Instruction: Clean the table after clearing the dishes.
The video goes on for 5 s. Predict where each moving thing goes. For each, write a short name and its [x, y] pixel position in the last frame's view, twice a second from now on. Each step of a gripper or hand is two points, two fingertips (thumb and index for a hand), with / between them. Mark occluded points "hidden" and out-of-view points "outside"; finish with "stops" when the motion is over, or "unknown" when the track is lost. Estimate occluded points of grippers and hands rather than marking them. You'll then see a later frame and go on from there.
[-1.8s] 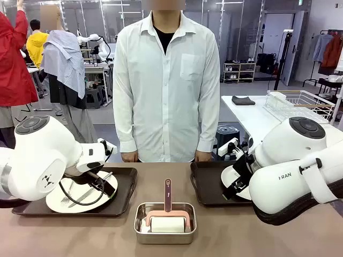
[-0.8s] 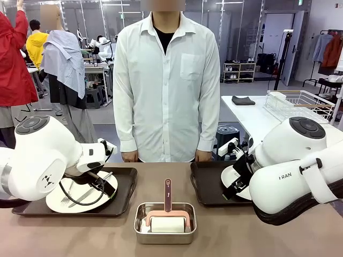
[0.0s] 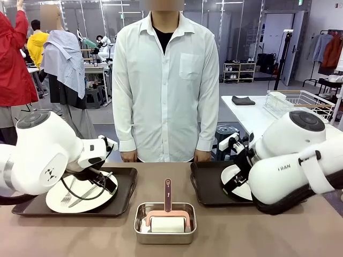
dark brown tray: [246, 183] [246, 183] [246, 183] [246, 183] [246, 183] [246, 183] [246, 183] [244, 181] [236, 162] [232, 140] [241, 124]
white plate: [255, 183] [255, 183] [255, 183] [255, 183] [255, 183] [255, 183] [255, 183] [254, 180] [244, 159] [234, 135] [239, 119]
silver fork: [254, 187] [254, 187] [254, 187] [254, 187] [254, 187] [254, 187] [254, 187] [252, 185] [244, 162] [235, 137] [241, 121]
silver knife: hidden [259, 184] [259, 184] [259, 184] [259, 184] [259, 184] [259, 184] [257, 181] [247, 159] [234, 134] [239, 119]
hand on the left: [135, 162]/[131, 165] [135, 162]/[131, 165] [135, 162]/[131, 165] [135, 162]/[131, 165] [134, 162]/[130, 165] [159, 156]/[158, 162] [182, 159]/[181, 167] [193, 168]/[189, 177] [192, 154]/[191, 165] [210, 143]/[208, 152] [233, 131]/[230, 138]
hand on the right: [195, 160]/[199, 164] [195, 160]/[199, 164] [195, 160]/[198, 164] [194, 160]/[198, 164] [193, 160]/[197, 164] [236, 150]/[240, 155] [271, 154]/[276, 159] [282, 167]/[289, 172] [262, 145]/[268, 148] [235, 121]/[240, 123] [231, 108]/[236, 109]
robot's left gripper: [113, 193]/[96, 182] [113, 171]/[98, 165] [65, 145]/[58, 153] outside outside outside stops
robot's right gripper: [243, 180]/[226, 191] [238, 163]/[222, 170] [281, 165]/[273, 153] outside outside outside outside outside outside outside outside

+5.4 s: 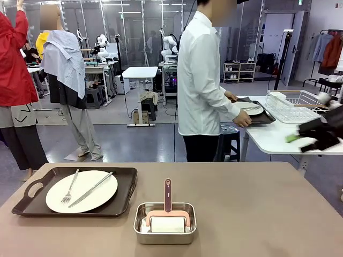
dark gray cloth: [243, 101] [243, 101] [243, 101] hidden hidden [251, 94] hidden hidden [256, 77] hidden hidden
hand on the left: [251, 121]/[248, 126] [256, 117]/[254, 123] outside outside outside [253, 92]/[252, 96] outside outside [252, 72]/[256, 75] outside outside
hand on the right: [233, 99]/[237, 101] outside [240, 96]/[243, 98] [235, 97]/[239, 99] outside outside outside outside [247, 74]/[254, 76] outside outside
robot's right gripper: [298, 151]/[285, 141] [239, 153]/[225, 155] [235, 152]/[221, 155] [235, 152]/[222, 155] [204, 153]/[194, 159] [182, 158]/[177, 164] [173, 168]/[169, 172] [171, 178]/[168, 181] [168, 187]/[165, 188] [167, 191]/[165, 191] [167, 192]/[166, 191]

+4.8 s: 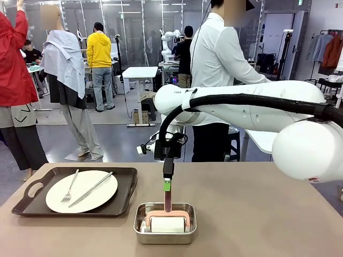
pink lint roller: [168, 213] [168, 213] [168, 213] [168, 212] [169, 204] [186, 176] [211, 176] [211, 187] [208, 190] [205, 193] [205, 194]
silver fork: hidden hidden hidden hidden hidden hidden hidden [266, 77] [272, 86] [278, 95] [279, 97]
dark gray cloth: hidden hidden hidden hidden hidden [252, 87] hidden hidden hidden [245, 94] [248, 89]
hand on the left: outside outside outside outside outside outside outside [262, 81]/[264, 85] [262, 94]/[261, 100] [261, 107]/[258, 114] [257, 102]/[256, 108]
robot's right gripper: [167, 192]/[166, 191] [167, 194]/[166, 193] [166, 195]/[166, 195] [167, 195]/[167, 195] [169, 185]/[168, 185] [189, 155]/[187, 155] [227, 165]/[224, 163] [227, 176]/[223, 173] [226, 176]/[222, 173] [219, 187]/[215, 183] [219, 188]/[216, 184]

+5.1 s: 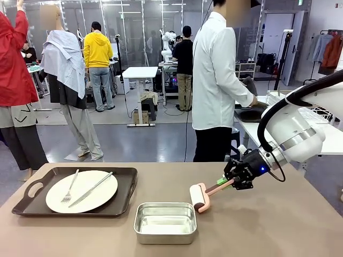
pink lint roller: [206, 194] [215, 194] [234, 193] [256, 193] [277, 192] [302, 192] [305, 180] [302, 173] stops
white plate: [252, 104] [255, 100] [253, 98] [249, 96] [250, 96] [275, 93] [304, 79] [310, 91] [312, 94] stops
dark gray cloth: [248, 87] [245, 94] [251, 93] [256, 90] [255, 89] [246, 102] [241, 96] [238, 97] [237, 99] [240, 100] [243, 100]
hand on the left: [257, 100]/[256, 105] [256, 96]/[253, 101] [254, 95]/[249, 100] [251, 93]/[246, 99] [251, 93]/[246, 99] [270, 89]/[269, 95] [305, 73]/[304, 78] [313, 80]/[319, 80] [301, 90]/[307, 90] [260, 109]/[266, 110] [220, 127]/[224, 130]
hand on the right: [242, 83]/[248, 85] outside [249, 91]/[255, 92] [247, 90]/[253, 91] [245, 87]/[250, 89] [238, 96]/[244, 99] [236, 90]/[241, 93] outside outside outside outside
robot's right gripper: [220, 188]/[217, 184] [228, 187]/[227, 186] [247, 186]/[247, 186] [271, 187]/[267, 184] [294, 186]/[290, 183] [316, 182]/[310, 180] [320, 166]/[314, 165] [316, 163]/[310, 161] stops

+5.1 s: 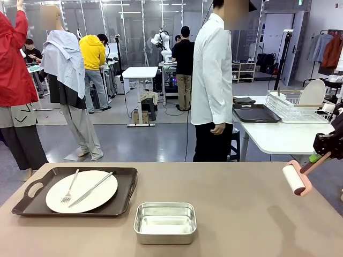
pink lint roller: [303, 173] [256, 156] [211, 148] [181, 176] [181, 178] [170, 191] [163, 199] [163, 204] stops
hand on the left: [212, 131]/[215, 134] [215, 131]/[219, 134] [214, 131]/[219, 134] [193, 131]/[195, 135] [150, 143]/[147, 146] [150, 147]/[147, 150] [152, 155]/[149, 158] [144, 158]/[141, 161] [134, 161]/[131, 164] [128, 162]/[125, 166] [131, 162]/[128, 166]
hand on the right: outside outside outside outside [211, 140]/[212, 143] [205, 148]/[206, 152] [214, 156]/[216, 160] [210, 159]/[213, 163] [196, 160]/[199, 164] [188, 161]/[191, 165] [194, 161]/[198, 165]
robot's right gripper: [316, 162]/[311, 160] [278, 135]/[273, 134] [212, 133]/[209, 135] [181, 158]/[180, 162] [185, 156]/[184, 160] [168, 172]/[168, 176] [159, 178]/[159, 182] [160, 188]/[160, 191] [161, 188]/[161, 193] [163, 183]/[161, 196] [163, 180]/[161, 195]

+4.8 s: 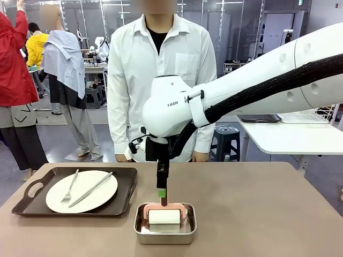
hand on the left: [130, 163]/[126, 167] [134, 162]/[131, 166] [130, 161]/[127, 164] [120, 158]/[117, 162] [114, 157]/[110, 161] [113, 158]/[109, 163] [111, 160]/[108, 165] [110, 160]/[106, 164] [109, 149]/[104, 158] [94, 150]/[88, 160] [68, 162]/[62, 169]
hand on the right: [193, 161]/[197, 165] [195, 161]/[199, 165] [193, 160]/[197, 165] [184, 160]/[187, 164] [177, 160]/[180, 165] [174, 161]/[177, 165] [171, 162]/[175, 166] [170, 162]/[173, 166] [167, 160]/[171, 165] [158, 162]/[162, 168] [144, 167]/[148, 173]
robot's right gripper: [163, 181]/[161, 196] [165, 179]/[163, 194] [165, 179]/[162, 194] [165, 179]/[162, 194] [170, 173]/[164, 183] [223, 159]/[215, 148] [295, 167]/[296, 145] [321, 175]/[329, 152] [320, 176]/[327, 153] [320, 177]/[327, 153] [341, 182]/outside

